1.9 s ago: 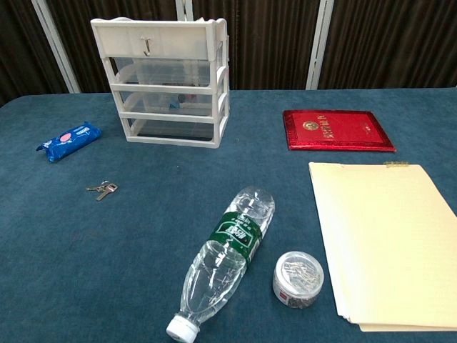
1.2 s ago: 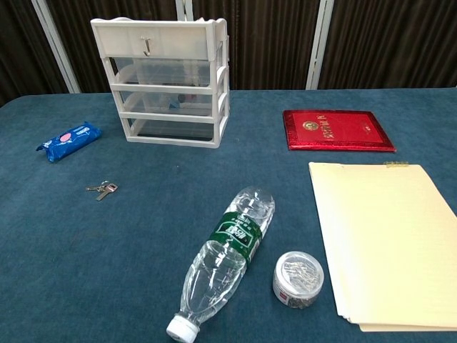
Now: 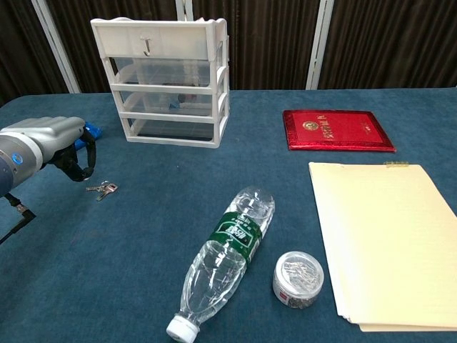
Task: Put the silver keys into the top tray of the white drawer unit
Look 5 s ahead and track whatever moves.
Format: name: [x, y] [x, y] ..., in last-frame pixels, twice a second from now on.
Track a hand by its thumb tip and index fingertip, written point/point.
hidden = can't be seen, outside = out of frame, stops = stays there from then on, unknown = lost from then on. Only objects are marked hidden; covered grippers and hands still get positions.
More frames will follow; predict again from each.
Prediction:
silver keys on a ring: [103, 190] [103, 190] [103, 190] [103, 190] [103, 190] [103, 190] [104, 189] [104, 188] [108, 175] [123, 129] [136, 87]
grey and black robot hand: [91, 171]/[91, 166] [101, 172]/[100, 167] [101, 176]/[98, 172] [104, 181]/[101, 176] [106, 184]/[103, 178] [107, 186]/[104, 180] [105, 186]/[103, 182] [107, 179]/[105, 175] [111, 163]/[109, 159] [123, 115]/[121, 111] [137, 72]/[135, 68]

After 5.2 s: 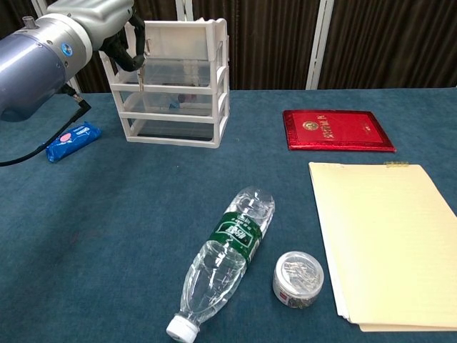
silver keys on a ring: [141, 73] [141, 70] [144, 68] [150, 69] [146, 59] [126, 56] [130, 60] [131, 61] [133, 62] [138, 63] [141, 61]
grey and black robot hand: [142, 58]/[140, 54] [142, 55]/[140, 52] [144, 53]/[143, 49] [151, 53]/[149, 49] [145, 45]/[143, 39] [126, 42]/[121, 36] [130, 47]/[125, 39] [132, 47]/[128, 37] [134, 49]/[131, 36] [138, 49]/[135, 35] [142, 47]/[138, 34]

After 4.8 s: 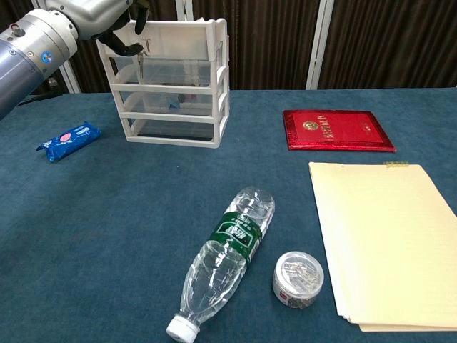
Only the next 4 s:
silver keys on a ring: [141, 61] [142, 61] [147, 62] [149, 62] [148, 60] [149, 62] [149, 66] stops
grey and black robot hand: [141, 47]/[138, 34] [144, 48]/[139, 34] [148, 49]/[141, 35] [150, 49]/[142, 35] [148, 47]/[139, 32] [149, 47]/[141, 28] [151, 44]/[145, 18] [130, 44]/[118, 13] outside

